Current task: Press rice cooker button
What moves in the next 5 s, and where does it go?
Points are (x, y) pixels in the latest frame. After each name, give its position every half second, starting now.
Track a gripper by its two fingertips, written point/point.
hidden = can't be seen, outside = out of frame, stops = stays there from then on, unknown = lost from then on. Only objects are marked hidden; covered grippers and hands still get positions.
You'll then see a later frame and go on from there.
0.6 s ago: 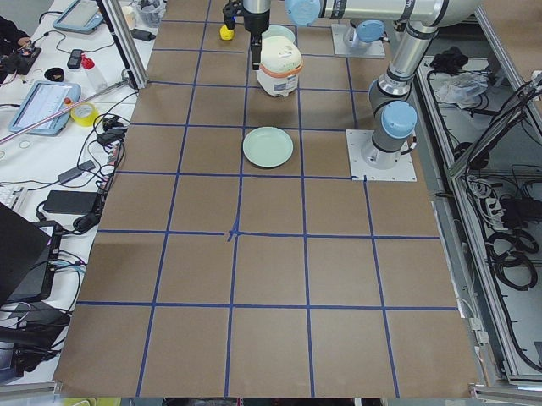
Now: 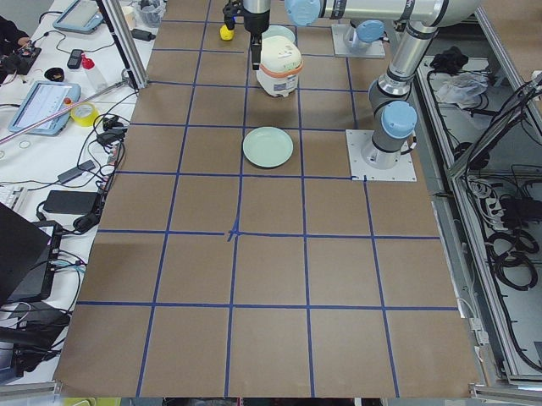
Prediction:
right gripper: outside outside outside outside outside (264, 18)/(264, 16) (268, 24)/(268, 22) (271, 30)/(271, 28) (272, 34)/(272, 32) (273, 38)/(273, 37) (274, 39)/(274, 38)

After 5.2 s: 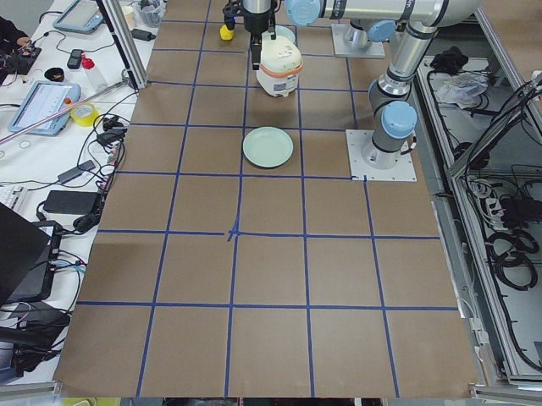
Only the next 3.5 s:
right gripper: (274, 40)/(274, 38) (273, 39)/(273, 38) (270, 31)/(270, 30) (267, 24)/(267, 22) (263, 15)/(263, 14) outside outside outside

